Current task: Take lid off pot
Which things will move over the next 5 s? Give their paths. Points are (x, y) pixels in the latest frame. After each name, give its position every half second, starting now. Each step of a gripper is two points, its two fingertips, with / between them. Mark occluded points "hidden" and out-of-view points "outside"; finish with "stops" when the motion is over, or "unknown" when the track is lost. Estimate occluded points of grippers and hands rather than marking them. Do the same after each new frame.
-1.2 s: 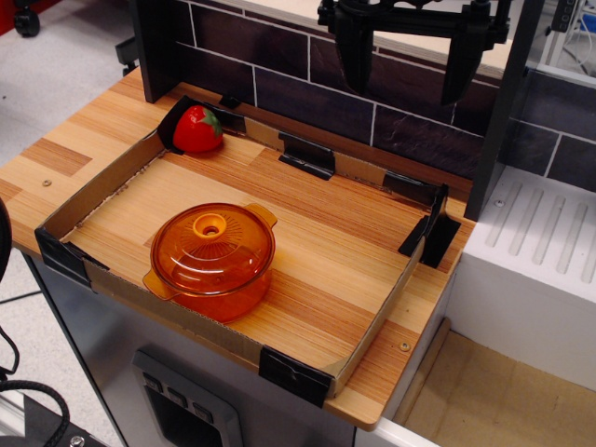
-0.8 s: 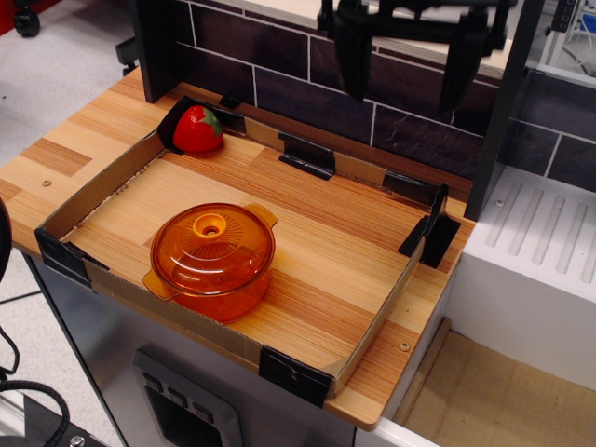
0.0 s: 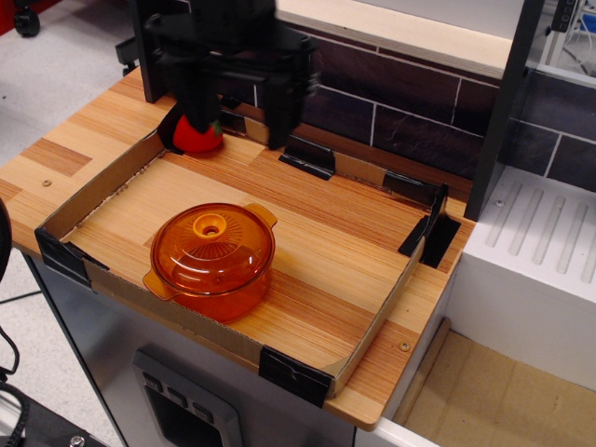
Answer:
orange transparent lid: (212, 246) (212, 246) (212, 246) (215, 246) (220, 247) (238, 212) (273, 156) (308, 151) (316, 173) (308, 193) (306, 205)
orange transparent pot: (214, 263) (214, 263) (214, 263) (217, 263) (221, 264) (229, 264) stops
black robot gripper: (200, 131)/(277, 148) (171, 159)/(239, 177) (169, 201)/(233, 227) (174, 237)/(232, 263) (180, 243)/(232, 264) (206, 209)/(242, 220) (243, 153)/(281, 159) (283, 147)/(320, 152) (294, 169)/(329, 176) (286, 189)/(320, 197) (283, 190)/(329, 199)

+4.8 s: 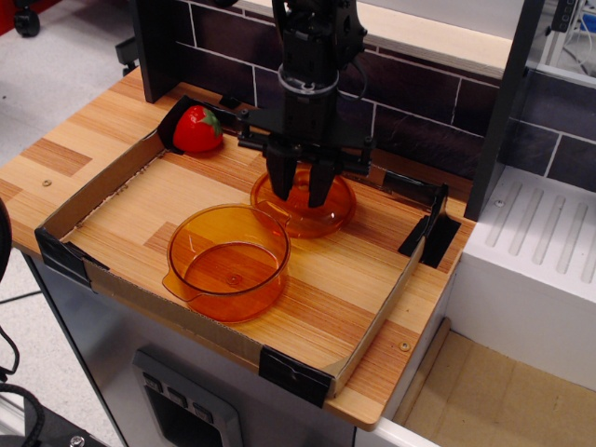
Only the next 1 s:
orange transparent lid: (303, 201) (310, 210) (312, 212)
black robot gripper: (282, 198)/(316, 207) (284, 177)/(348, 188) (298, 131)/(372, 142)

